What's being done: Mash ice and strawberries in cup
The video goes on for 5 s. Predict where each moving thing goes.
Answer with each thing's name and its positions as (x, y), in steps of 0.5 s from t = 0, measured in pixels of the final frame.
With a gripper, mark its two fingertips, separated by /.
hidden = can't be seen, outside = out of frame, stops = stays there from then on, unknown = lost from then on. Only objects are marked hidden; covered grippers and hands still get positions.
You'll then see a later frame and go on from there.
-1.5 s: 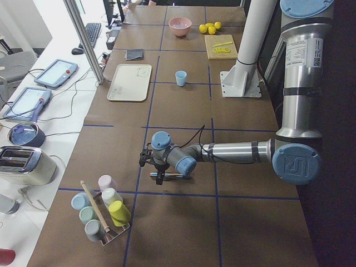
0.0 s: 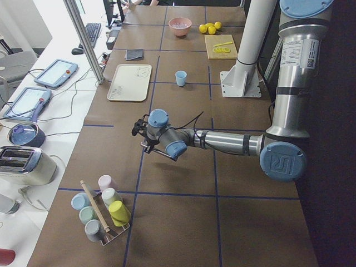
steel muddler with black tip: (159, 152) hidden hidden hidden hidden hidden (182, 60) (182, 64) (182, 64) (180, 58) (177, 51)
robot's left gripper: (150, 151)/(152, 147) (147, 103)/(150, 100) (160, 69)/(164, 67) (169, 43)/(173, 41) (175, 37)/(179, 36) (177, 48)/(181, 47) (181, 53)/(185, 53) (181, 57)/(185, 57) (181, 58)/(185, 57) (178, 54)/(182, 53) (175, 43)/(179, 43)

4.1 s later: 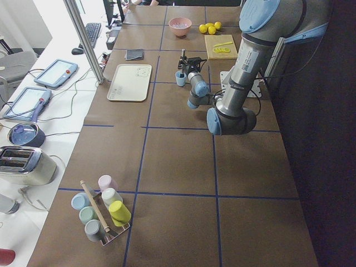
steel muddler with black tip: (182, 65) (179, 58) (177, 51) (175, 59) (174, 71) (172, 84) (170, 107) (167, 129) (172, 155) (174, 165) (174, 175)
robot's left gripper: (181, 58)/(185, 57) (177, 53)/(181, 52) (175, 43)/(178, 43) (171, 47)/(175, 46) (167, 61)/(170, 60) (165, 80)/(169, 79) (160, 102)/(163, 100) (158, 131)/(160, 128) (163, 157)/(164, 153) (164, 175)/(165, 171) (166, 184)/(167, 179)

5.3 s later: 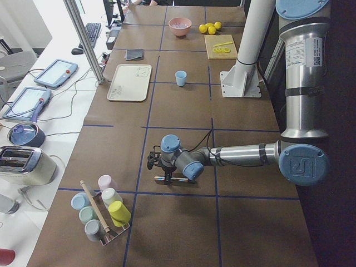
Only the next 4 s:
robot's left gripper: (168, 183)/(170, 171) (166, 178)/(169, 162) (156, 176)/(161, 159) (157, 186)/(162, 166) (165, 193)/(169, 171) (165, 191)/(169, 169) (167, 193)/(171, 171) (170, 194)/(173, 173) (171, 195)/(174, 174)

